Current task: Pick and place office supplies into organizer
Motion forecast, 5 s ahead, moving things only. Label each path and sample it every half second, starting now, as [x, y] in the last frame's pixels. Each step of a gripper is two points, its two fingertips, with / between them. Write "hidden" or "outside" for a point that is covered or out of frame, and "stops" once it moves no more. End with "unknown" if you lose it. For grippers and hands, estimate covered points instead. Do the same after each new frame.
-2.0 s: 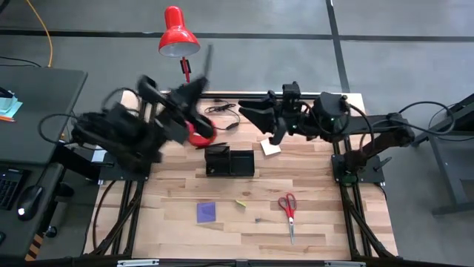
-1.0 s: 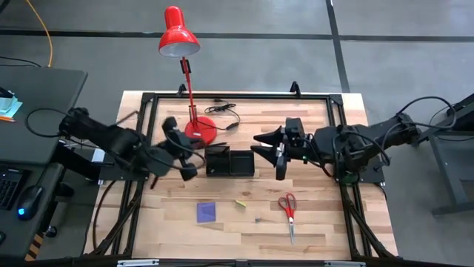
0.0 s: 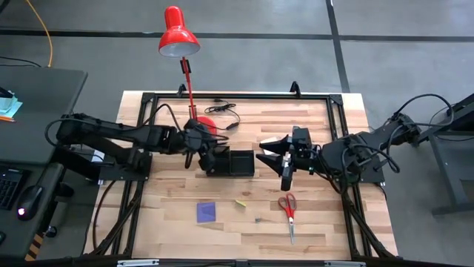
robot's left gripper: [217, 143]/[217, 143] [219, 144]/[221, 149] [207, 139]/[209, 146] [198, 158]/[198, 161] [190, 201]/[190, 204] [192, 212]/[197, 221] [197, 204]/[202, 207] [195, 206]/[200, 209] [200, 209]/[204, 212] stops
robot's right gripper: [257, 154]/[260, 146] [257, 155]/[260, 146] [259, 157]/[263, 147] [273, 139]/[278, 132] [257, 168]/[260, 162] [251, 187]/[254, 181] stops

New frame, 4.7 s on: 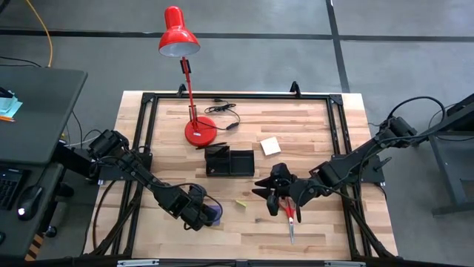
robot's left gripper: [202, 209]/[206, 211] [202, 209]/[206, 211] [202, 209]/[206, 211] [206, 212]/[206, 212] [209, 212]/[209, 212] [213, 210]/[213, 210] [213, 205]/[213, 205] [218, 212]/[220, 218] [221, 212]/[220, 221] [208, 217]/[210, 222] [201, 215]/[202, 216]
robot's right gripper: [252, 190]/[255, 184] [252, 190]/[255, 184] [252, 190]/[255, 184] [252, 189]/[255, 183] [252, 189]/[255, 183] [252, 189]/[255, 183] [252, 189]/[254, 183] [254, 201]/[256, 194] [252, 207]/[252, 199] [241, 214]/[240, 206] [236, 214]/[233, 206]

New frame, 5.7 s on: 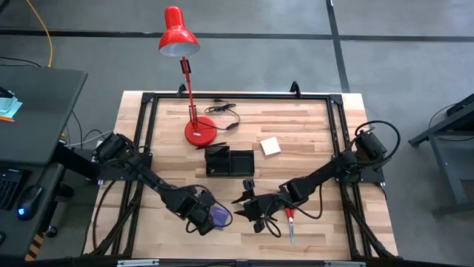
robot's left gripper: [205, 212]/[205, 212] [212, 215]/[212, 215] [220, 218]/[220, 218] [219, 215]/[219, 215] [207, 224]/[207, 224] [202, 230]/[202, 230] stops
robot's right gripper: [234, 212]/[232, 204] [234, 213]/[232, 204] [241, 217]/[238, 209] [238, 220]/[234, 212] [228, 223]/[224, 217] [232, 224]/[228, 219] [231, 218]/[227, 212] [232, 216]/[228, 211] [230, 215]/[226, 209] [230, 215]/[228, 213] [229, 215]/[229, 215]

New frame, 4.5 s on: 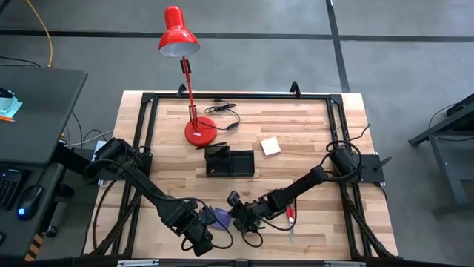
purple sticky note pad: [220, 219] [220, 220] [227, 210] [234, 186] [240, 162] [239, 156] [239, 157] [240, 160] [241, 164] stops
robot's left gripper: [204, 231]/[204, 231] [203, 231]/[203, 231] [201, 226]/[201, 226] [197, 229]/[197, 229] stops
robot's right gripper: [230, 215]/[228, 213] [229, 215]/[229, 215] [227, 203]/[227, 203] [235, 171]/[235, 171] [242, 156]/[242, 156] [244, 150]/[244, 150] [246, 148]/[246, 148] [247, 153]/[247, 148] [248, 160]/[249, 154] [247, 165]/[247, 164] [246, 164]/[246, 163]

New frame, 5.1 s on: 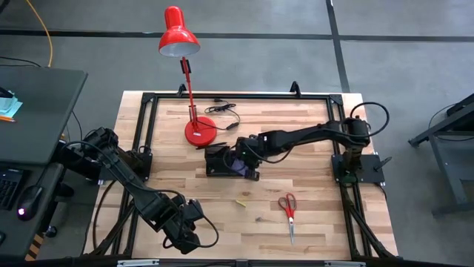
robot's left gripper: [194, 228]/[194, 228] [195, 228]/[195, 228] [194, 228]/[194, 228] [194, 228]/[194, 228] [194, 228]/[194, 228] [197, 224]/[197, 224] [197, 217]/[197, 217] [196, 213]/[196, 213] stops
robot's right gripper: [245, 163]/[245, 162] [246, 163]/[246, 163] [244, 158]/[244, 158] [246, 165]/[246, 165] [240, 157]/[241, 157] [257, 142]/[258, 139] [267, 145]/[271, 138] [261, 148]/[265, 141] stops

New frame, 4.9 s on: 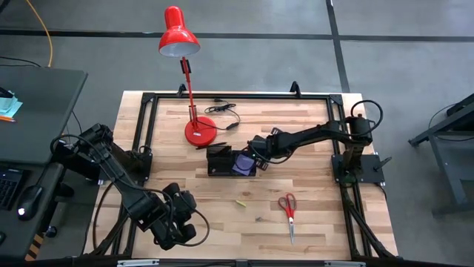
robot's left gripper: [195, 211]/[195, 211] [195, 209]/[195, 209] [194, 208]/[194, 208] [195, 207]/[195, 207] [197, 204]/[197, 204] [202, 196]/[202, 196] [200, 192]/[200, 192] [198, 189]/[198, 189] stops
robot's right gripper: [263, 151]/[267, 144] [266, 150]/[269, 143] [270, 146]/[270, 146] [272, 143]/[272, 143] [273, 141]/[278, 137] [273, 151]/[278, 146] [272, 151]/[277, 144] [271, 148]/[275, 142] [273, 145]/[275, 142] [275, 143]/[275, 143] [269, 142]/[269, 142]

